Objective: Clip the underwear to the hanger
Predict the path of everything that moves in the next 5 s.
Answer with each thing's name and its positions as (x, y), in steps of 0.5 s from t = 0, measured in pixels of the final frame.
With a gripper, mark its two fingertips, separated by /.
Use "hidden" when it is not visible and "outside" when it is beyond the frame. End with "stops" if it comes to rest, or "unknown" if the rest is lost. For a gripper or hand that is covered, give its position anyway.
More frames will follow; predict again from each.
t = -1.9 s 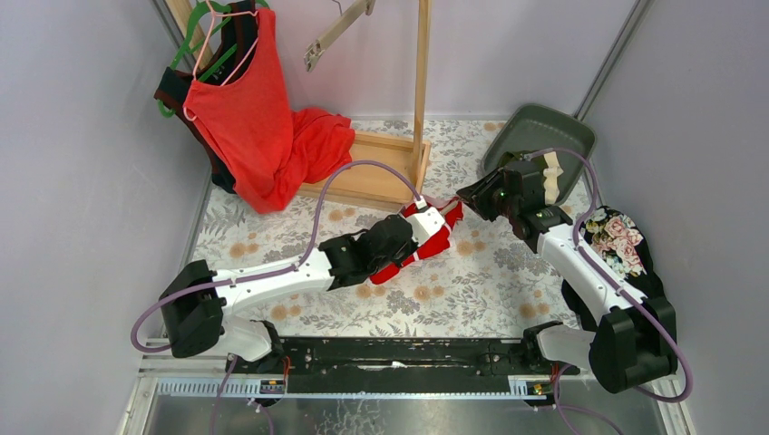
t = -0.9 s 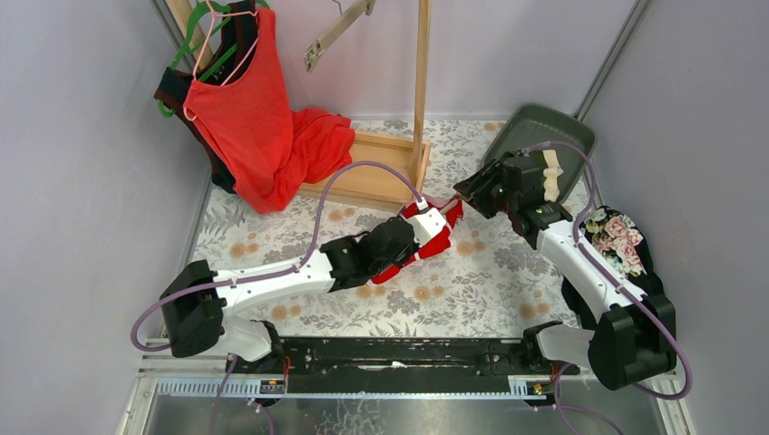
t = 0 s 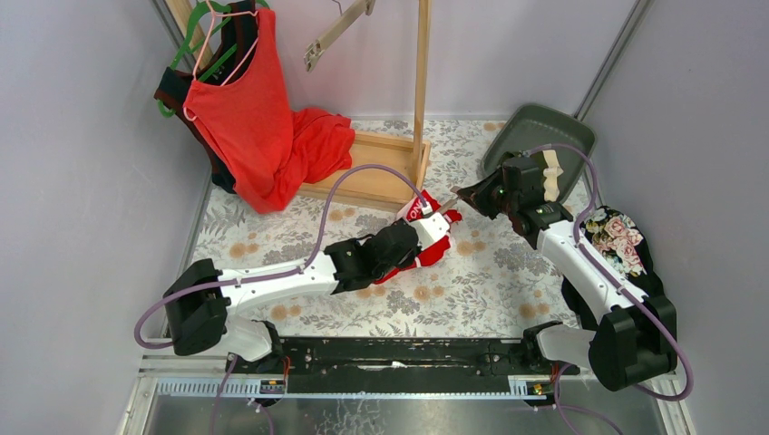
wooden clip hanger: (417, 228) (409, 223) (402, 216) (399, 204) (394, 202) (393, 202) (392, 203) (394, 207) (398, 212) stops
robot's left gripper: (409, 238)/(409, 240) (405, 239)/(406, 240) (386, 234)/(387, 235) (387, 234)/(388, 234) (383, 232)/(384, 233) (382, 232)/(383, 232) (381, 233)/(383, 233) (386, 233)/(386, 233) (389, 236)/(390, 236) stops
robot's right gripper: (462, 194)/(462, 195) (455, 183)/(472, 200) (452, 184)/(473, 194) (428, 182)/(446, 186) (417, 185)/(428, 187) (418, 189)/(427, 190) (426, 200)/(426, 200) (447, 193)/(447, 193) (453, 233)/(453, 233) (453, 245)/(467, 244) (448, 234)/(462, 233)

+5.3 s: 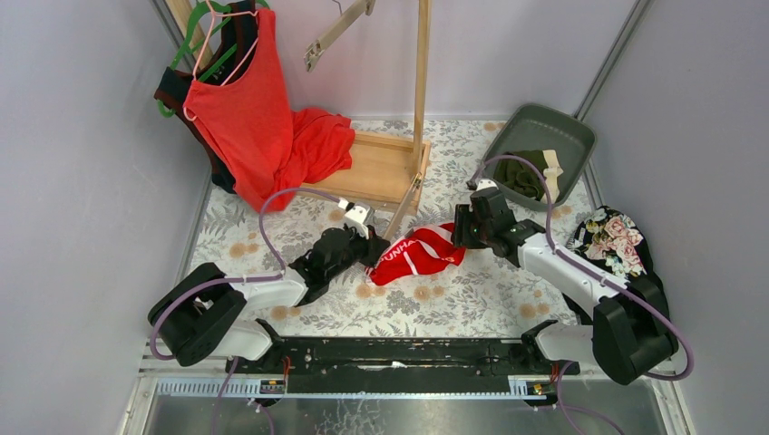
red underwear with white lettering: (418, 254) (418, 254) (419, 254) (425, 249) (430, 243) (431, 239) (431, 238) (430, 238) (433, 237) (448, 226) (448, 226)
wooden clip hanger: (400, 214) (400, 214) (398, 215) (401, 218) (408, 223) (413, 228) (408, 231) (405, 230) (402, 232) (395, 227) (395, 227)
robot's left gripper: (387, 241)/(389, 241) (387, 241)/(389, 241) (386, 243)/(387, 243) (387, 243)/(388, 243) (397, 247)/(398, 248) (400, 251)/(400, 252) (398, 252)/(398, 253) (394, 250)/(395, 250) (395, 252)/(396, 252) (389, 262)/(394, 263) (374, 243)/(386, 246)
robot's right gripper: (452, 238)/(466, 238) (453, 244)/(465, 244) (466, 226)/(466, 226) (476, 200)/(476, 200) (465, 178)/(465, 178) (456, 174)/(456, 174) (448, 177)/(448, 177) (443, 178)/(443, 178) (441, 178)/(441, 178) (443, 168)/(443, 168) (444, 168)/(444, 168)

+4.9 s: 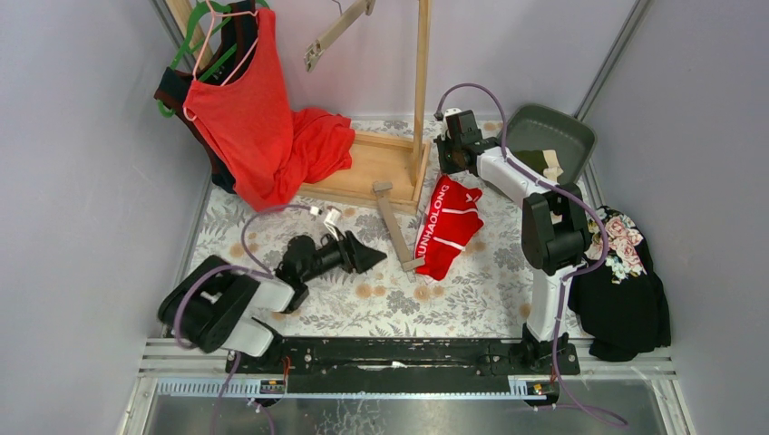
robot's left gripper: (376, 249)/(386, 252) (363, 204)/(379, 200) (366, 172)/(382, 165) (362, 182)/(382, 173) (368, 185)/(386, 178) (378, 184)/(393, 178) (389, 180)/(404, 174) (395, 178)/(408, 172) (400, 175)/(411, 168) (401, 175)/(413, 168) (389, 176)/(401, 168)

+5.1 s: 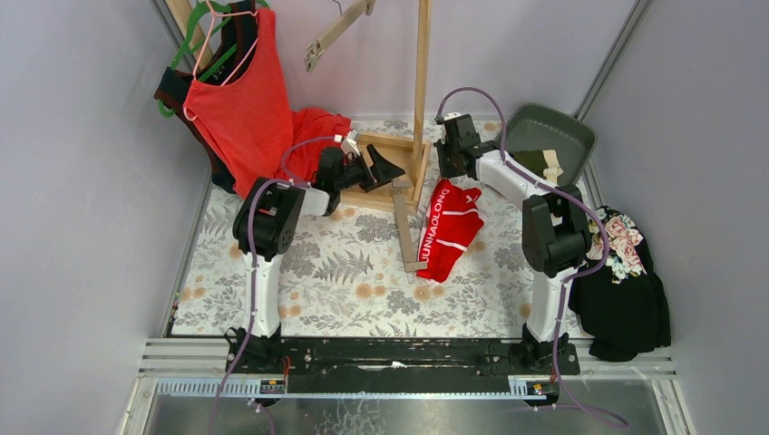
red underwear with white lettering: (449, 228) (450, 229) (452, 229) (452, 230) (453, 227) (455, 227) (459, 234) stops
wooden clip hanger: (404, 226) (405, 228) (408, 233) (408, 233) (414, 232) (420, 234) (427, 240) (433, 244) (436, 245) stops
robot's left gripper: (389, 177)/(401, 169) (393, 179)/(401, 174) (397, 181)/(397, 181) (397, 180)/(398, 179) (405, 178)/(406, 177) (410, 181)/(410, 180) (420, 186)/(421, 186) (427, 189)/(428, 190) stops

